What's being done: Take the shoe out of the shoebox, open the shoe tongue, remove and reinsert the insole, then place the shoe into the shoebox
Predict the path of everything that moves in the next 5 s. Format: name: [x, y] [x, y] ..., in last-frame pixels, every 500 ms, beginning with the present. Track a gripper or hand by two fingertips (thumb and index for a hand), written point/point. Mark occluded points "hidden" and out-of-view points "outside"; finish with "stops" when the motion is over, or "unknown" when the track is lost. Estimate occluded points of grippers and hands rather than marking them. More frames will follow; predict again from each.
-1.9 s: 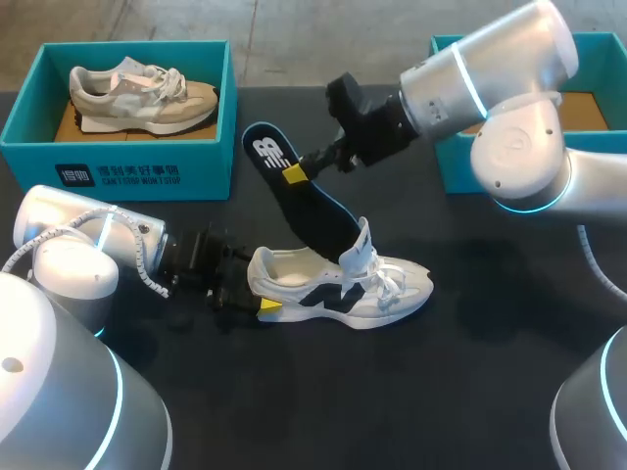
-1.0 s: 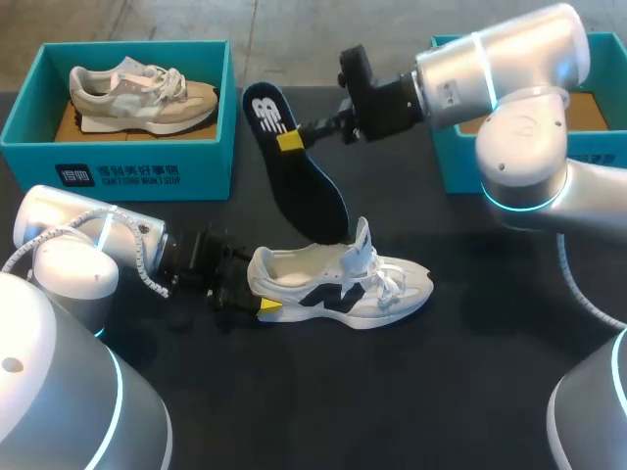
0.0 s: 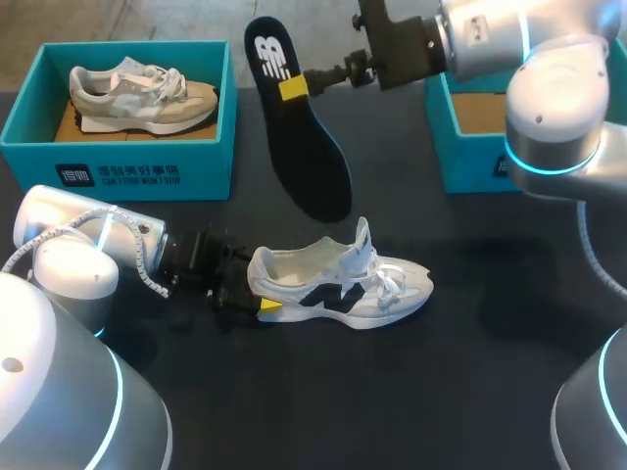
black and blue insole: [300, 123] [319, 119] [338, 122] [344, 126] [366, 128] [400, 126] [428, 124] [431, 136] [426, 153] stops
hand on the right: outside outside outside outside outside outside outside outside [192, 32]/[182, 38] [263, 18]/[256, 23] [320, 8]/[315, 12]
robot's right gripper: [281, 93]/[282, 93] [301, 85]/[302, 85] [318, 87]/[319, 87] [326, 93]/[326, 93] [338, 94]/[339, 94] [377, 83]/[378, 83] [413, 81]/[413, 82] [416, 92]/[416, 93] [413, 108]/[413, 108] [416, 112]/[416, 112] [417, 113]/[417, 113]

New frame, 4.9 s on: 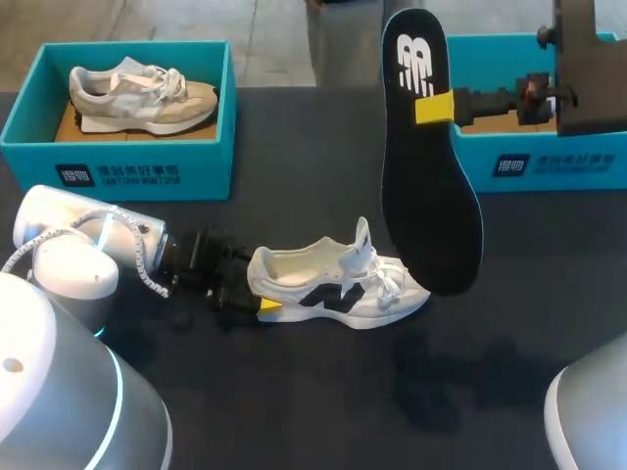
hand on the right: [320, 8]/[315, 12] outside outside outside outside outside outside outside outside [266, 29]/[271, 39] [261, 28]/[266, 39]
robot's left gripper: [283, 271]/[279, 305] [278, 268]/[274, 308] [266, 261]/[263, 302] [257, 254]/[251, 294] [258, 243]/[248, 284] [257, 236]/[247, 276] [254, 239]/[247, 280] [266, 240]/[262, 280] [277, 240]/[273, 281] stops

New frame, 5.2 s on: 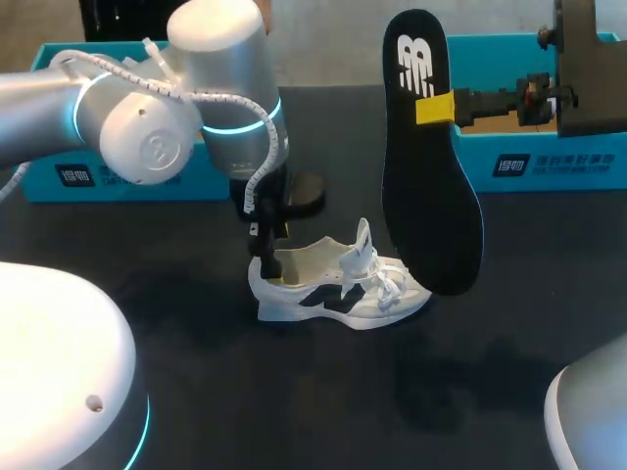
white sneaker with black logo: [339, 284] [339, 284] [339, 284] [339, 284] [339, 284] [338, 283] [329, 287] [318, 268] [312, 259] [323, 261] [332, 264]
hand on the right: [258, 27]/[263, 38] outside [191, 24]/[194, 35] [191, 25]/[193, 35] [196, 25]/[197, 36] [200, 26]/[200, 38] [204, 27]/[203, 38] outside outside outside outside
robot's left gripper: [281, 240]/[277, 281] [296, 231]/[291, 272] [321, 225]/[314, 264] [335, 231]/[328, 268] [333, 243]/[326, 273] [333, 255]/[331, 263] [325, 265]/[324, 266] [319, 249]/[317, 249] [321, 242]/[319, 242] [334, 245]/[332, 244] [349, 251]/[347, 251]

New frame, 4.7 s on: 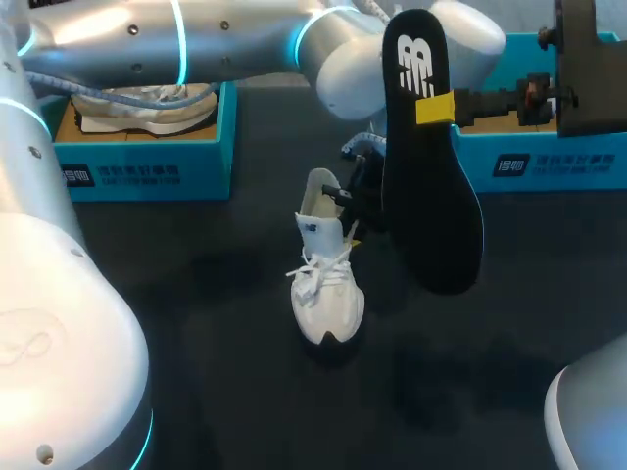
white sneaker with black logo: [327, 261] [335, 265] [341, 268] stops
black and blue insole: [429, 157] [429, 157] [429, 157] [429, 157] [429, 157] [429, 157] [436, 155] [452, 150] [467, 144] [471, 135] [468, 129]
hand on the right: outside outside outside outside outside outside outside outside outside [208, 26]/[215, 32] [194, 36]/[205, 39]
robot's left gripper: [339, 247]/[337, 246] [352, 254]/[350, 254] [365, 261]/[349, 256] [390, 227]/[343, 223] [377, 225]/[327, 224] [377, 229]/[328, 227] [379, 211]/[328, 217] [367, 197]/[315, 211] [360, 178]/[311, 204] [355, 157]/[316, 194] [346, 145]/[320, 190]
robot's right gripper: [417, 114]/[417, 114] [417, 114]/[417, 114] [417, 114]/[417, 114] [417, 114]/[417, 114] [417, 114]/[417, 114] [417, 114]/[417, 114] [422, 106]/[422, 106] [450, 91]/[450, 92] [464, 93]/[464, 94] [466, 83]/[466, 84] [464, 77]/[464, 79]

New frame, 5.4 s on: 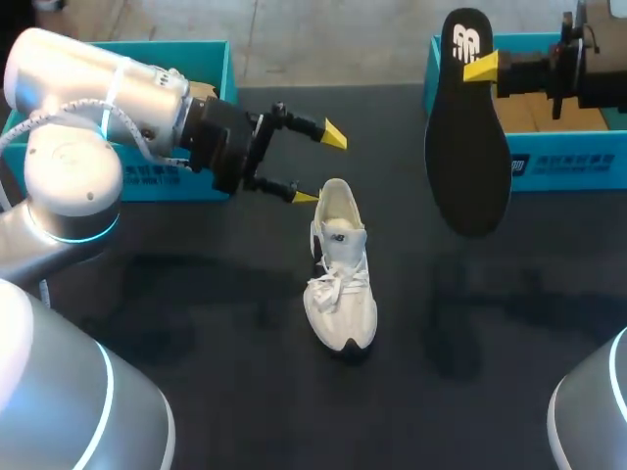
black and blue insole: [468, 127] [463, 120] [458, 112] [445, 111] [429, 112] [416, 112] [405, 114] [398, 116] [392, 115] [380, 116] [369, 118]
robot's left gripper: [343, 147]/[321, 193] [337, 120]/[325, 167] [330, 106]/[329, 150] [352, 93]/[359, 137] [371, 86]/[379, 131] [386, 81]/[393, 126] [400, 92]/[403, 121] [404, 108]/[404, 111] [400, 109]/[400, 112] [385, 111]/[386, 114] [373, 114]/[373, 117]
robot's right gripper: [464, 76]/[464, 78] [470, 66]/[470, 67] [463, 62]/[463, 64] [442, 64]/[442, 66] [431, 65]/[431, 66] [414, 68]/[414, 70] [405, 70]/[405, 72] [401, 73]/[401, 75] [400, 56]/[402, 84] [424, 49]/[426, 102] [447, 73]/[445, 121]

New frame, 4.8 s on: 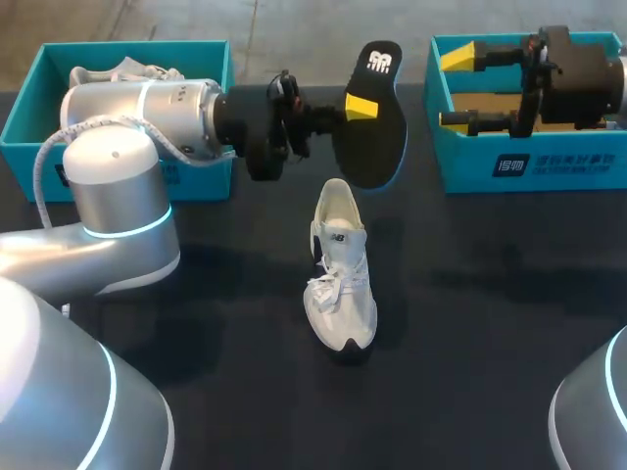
black and blue insole: [371, 117] [365, 119] [365, 119] [361, 117] [354, 112] [352, 107] [353, 102] [353, 110] [353, 122] [354, 133] [353, 134]
robot's left gripper: [377, 113]/[377, 116] [370, 115]/[371, 118] [371, 116]/[371, 119] [366, 110]/[366, 114] [357, 105]/[357, 110] [356, 106]/[356, 110] [357, 103]/[357, 106] [355, 93]/[355, 94] [358, 102]/[357, 101] [358, 108]/[357, 106] [358, 110]/[358, 108]
robot's right gripper: [439, 66]/[438, 115] [454, 73]/[452, 120] stops

